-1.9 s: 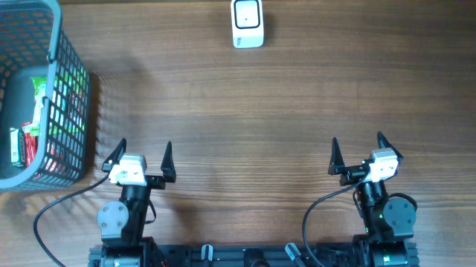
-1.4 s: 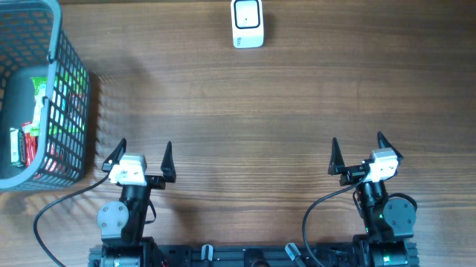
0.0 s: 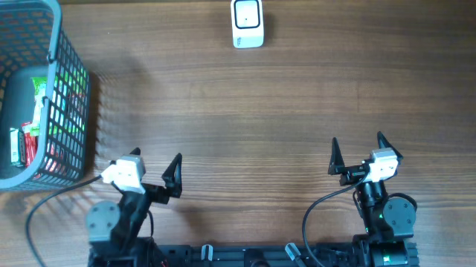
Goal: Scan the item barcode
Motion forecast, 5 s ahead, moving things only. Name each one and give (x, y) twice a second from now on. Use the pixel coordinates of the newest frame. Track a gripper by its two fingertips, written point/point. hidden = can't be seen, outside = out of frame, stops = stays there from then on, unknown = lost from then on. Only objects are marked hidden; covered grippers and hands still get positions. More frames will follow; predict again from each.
small red and white pack: (55, 157) hidden (55, 157) (55, 157) (54, 157) (54, 157) (52, 157) (113, 142) (190, 122) (239, 119) (244, 133)
robot's left gripper: (140, 149)/(177, 154) (113, 97)/(157, 88) outside/(29, 69) outside/(2, 123) (22, 163)/(54, 136) (49, 162)/(67, 147) (55, 155)/(59, 151) outside (146, 47)/(149, 46) (257, 120)/(260, 120) (242, 125)/(252, 124)

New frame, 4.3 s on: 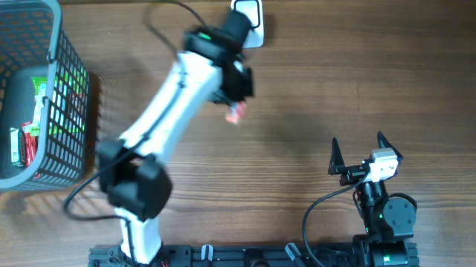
small red and white pack: (236, 111) (244, 131) (240, 133) stops
robot's left gripper: (239, 100)/(243, 99) (248, 124)/(252, 124) (235, 125)/(258, 124) (206, 67)/(243, 66) outside outside/(8, 80) (27, 105)/(58, 92) (34, 102)/(64, 91) (28, 94)/(60, 86) (39, 105)/(70, 99) (33, 100)/(65, 92)

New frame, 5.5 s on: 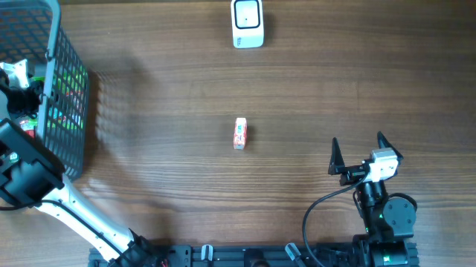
green snack bag: (57, 102) hidden (73, 41) (158, 97) (207, 130) (203, 130) stops
light teal packet: (49, 102) hidden (46, 41) (142, 92) (204, 125) (210, 128) (211, 125) (212, 127) (213, 129) (213, 129) (209, 129)
robot's left gripper: (55, 99)/(57, 99) outside (59, 24)/(63, 22) (195, 91)/(198, 90) (191, 123)/(217, 113) (183, 112)/(214, 106) (206, 113)/(206, 113) (202, 122)/(212, 120) (218, 118)/(218, 118) (218, 112)/(218, 112) (204, 118)/(204, 118)

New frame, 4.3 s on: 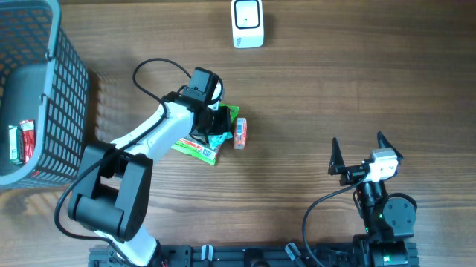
green snack bag: (205, 131) (204, 130) (204, 128) (206, 127) (204, 126) (203, 126) (212, 127) (218, 128) stops
light teal packet: (214, 130) (210, 129) (208, 126) (208, 123) (205, 123) (203, 120) (213, 121) (218, 122) stops
robot's left gripper: (224, 127)/(224, 127) (202, 107)/(202, 107) (199, 109)/(200, 109) (210, 131)/(210, 131) (185, 96)/(202, 94) (164, 125)/(164, 125) (191, 136)/(191, 136) (155, 87)/(164, 84) outside outside/(25, 122) (4, 153)/(38, 134)

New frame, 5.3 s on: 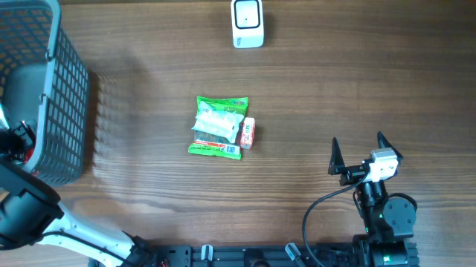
long red stick packet: (30, 148) (36, 144) (9, 109) (70, 41) (170, 119) (179, 138) stops
small dark green and white box: (16, 145) hidden hidden hidden (160, 111) (167, 133) stops
robot's left gripper: (10, 154)/(43, 136) (26, 148)/(37, 142) (0, 110)/(10, 106) (42, 29)/(56, 26) (159, 113)/(169, 112) (157, 127)/(178, 126) (140, 97)/(175, 90) (169, 107)/(169, 107) (168, 107)/(168, 107) (147, 107)/(179, 93) (146, 107)/(178, 93)
robot's right gripper: (335, 139)/(376, 132) (335, 139)/(376, 132) (335, 139)/(376, 132) (334, 139)/(376, 132) (334, 139)/(376, 132) (334, 139)/(376, 132) (334, 139)/(376, 132) (334, 139)/(374, 133) (340, 127)/(381, 121) (311, 86)/(329, 86) (247, 123)/(270, 119)

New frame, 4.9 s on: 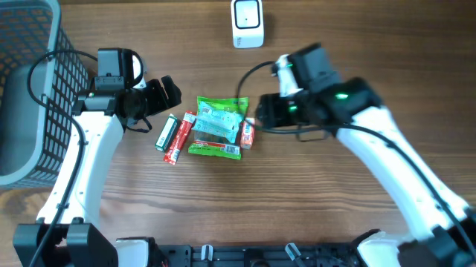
light teal packet: (218, 122) (218, 122) (218, 122) (218, 122) (218, 122) (218, 122) (218, 122) (217, 122) (214, 108) (280, 86) (289, 116)
robot's right gripper: (254, 115)/(278, 112) (238, 129)/(259, 126) (236, 125)/(256, 123) (226, 117)/(248, 104) (218, 117)/(231, 101) (219, 124)/(232, 108) (223, 126)/(235, 113) (229, 121)/(230, 119) (227, 107)/(227, 107) (294, 88)/(295, 88) (303, 120)/(304, 120)

